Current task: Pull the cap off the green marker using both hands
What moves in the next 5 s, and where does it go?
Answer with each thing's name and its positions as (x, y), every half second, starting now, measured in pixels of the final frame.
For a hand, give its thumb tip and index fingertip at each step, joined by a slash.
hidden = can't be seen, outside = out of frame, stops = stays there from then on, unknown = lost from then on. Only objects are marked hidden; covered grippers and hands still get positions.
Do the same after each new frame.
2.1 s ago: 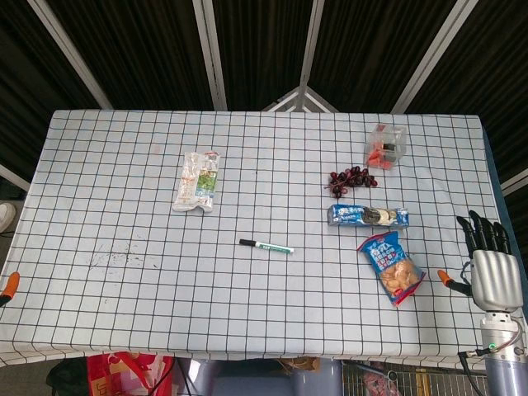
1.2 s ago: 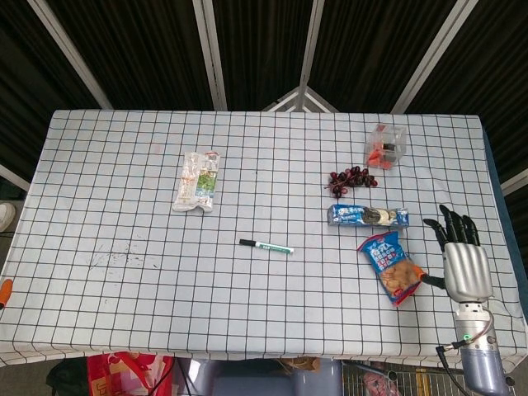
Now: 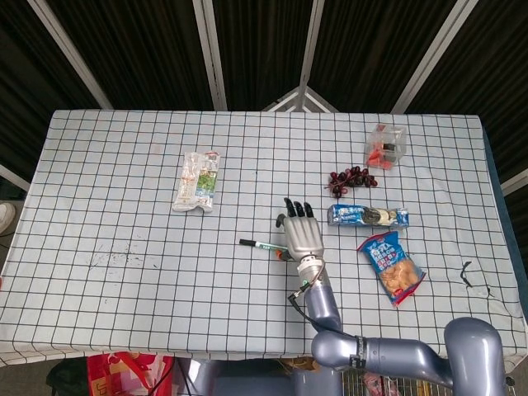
green and white marker: (271, 247) (271, 247) (271, 247) (271, 248) (271, 248) (270, 249) (269, 249) (266, 248) (262, 248) (259, 246) (232, 250)
black marker cap: (248, 243) (248, 243) (248, 243) (248, 244) (247, 244) (246, 245) (245, 245) (241, 246) (236, 246) (231, 244) (201, 250)
left hand: outside outside (1, 277)/(0, 237) (4, 276)/(0, 237) (8, 276)/(0, 236) (7, 276)/(0, 236) (7, 276)/(0, 237) (9, 276)/(0, 236) (27, 272)/(13, 233) (82, 265)/(77, 226) (130, 263)/(130, 232)
right hand: (278, 252)/(278, 225) (276, 250)/(276, 233) (275, 256)/(277, 240) (277, 255)/(279, 245) (279, 255)/(281, 246) (278, 254)/(279, 246) (278, 255)/(279, 247) (275, 254)/(276, 246) (271, 254)/(272, 244) (271, 252)/(271, 242) (244, 256)/(245, 245)

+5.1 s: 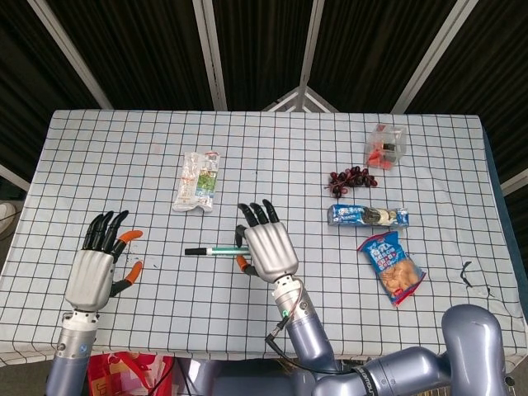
green and white marker: (226, 251) (212, 257) (209, 255) (207, 255) (208, 256) (211, 255) (213, 255) (213, 256) (212, 257) (231, 251) (255, 251)
black marker cap: (196, 252) (181, 258) (178, 255) (177, 255) (177, 256) (180, 256) (182, 256) (180, 256) (177, 256) (152, 258) (153, 256)
left hand: (139, 263)/(141, 233) (150, 262)/(152, 235) (156, 262)/(158, 239) (163, 261)/(165, 241) (172, 262)/(174, 244) (181, 263)/(184, 248) (183, 262)/(185, 250) (180, 261)/(181, 251) (177, 260)/(177, 252) (151, 263)/(151, 255) (149, 263)/(148, 236)
right hand: (238, 257)/(239, 246) (224, 262)/(224, 252) (220, 260)/(221, 250) (219, 260)/(219, 250) (219, 261)/(219, 251) (222, 260)/(222, 250) (224, 260)/(224, 250) (224, 260)/(224, 251) (224, 261)/(224, 252) (242, 257)/(243, 247) (265, 256)/(266, 248)

